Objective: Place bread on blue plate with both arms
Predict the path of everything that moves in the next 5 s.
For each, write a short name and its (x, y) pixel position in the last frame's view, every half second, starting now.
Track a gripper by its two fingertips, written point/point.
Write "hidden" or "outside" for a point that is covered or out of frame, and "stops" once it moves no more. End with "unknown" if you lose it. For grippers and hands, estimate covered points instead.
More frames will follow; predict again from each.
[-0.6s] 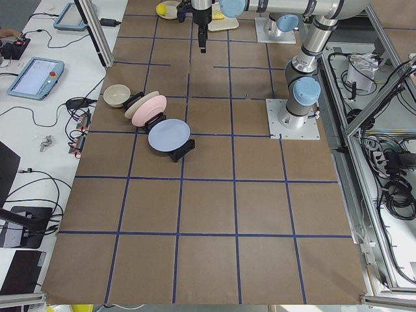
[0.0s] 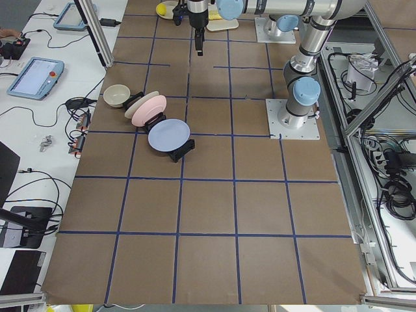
blue plate: (169, 135) (169, 135) (169, 135) (169, 135) (169, 135) (169, 135) (169, 135) hidden (179, 111) (187, 84) (195, 56)
yellow bread: (214, 15) (214, 15) (214, 15) (214, 15) (214, 15) (213, 13) (213, 9) (215, 1) (220, 1) (218, 1) (217, 1)
robot's left gripper: (200, 56)/(202, 42) (180, 84)/(182, 68) (163, 122)/(167, 103) (161, 149)/(164, 130) (167, 159)/(167, 141) (169, 152)/(169, 143) (168, 148)/(168, 146) (172, 145)/(172, 143) (185, 125)/(185, 124) (200, 87)/(200, 85) (195, 63)/(195, 62)
robot's right gripper: (213, 3)/outside (213, 5)/outside (212, 8)/outside (210, 13)/(206, 4) (213, 18)/(209, 10) (213, 17)/(210, 11) (209, 8)/(209, 6) outside (218, 1)/outside (214, 1)/outside (213, 1)/outside

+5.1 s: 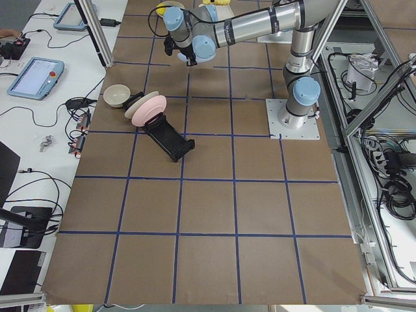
blue plate: (196, 52) (195, 55) (194, 58) stops
yellow bread: (216, 1) (213, 8) (210, 15) (206, 23) (199, 39) (192, 55) (189, 60) stops
robot's left gripper: (194, 62)/(194, 60) (192, 62)/(192, 60) (193, 65)/(193, 62) (187, 70)/(188, 56) (191, 70)/(192, 56) (194, 61)/(195, 48) (195, 60)/(196, 47) stops
robot's right gripper: (213, 1)/outside (213, 2)/(213, 0) (213, 4)/(212, 3) (202, 26)/(201, 24) (189, 52)/(189, 51) (187, 60)/(185, 56) (188, 51)/(185, 41) (199, 28)/(195, 19) (207, 5)/outside outside outside

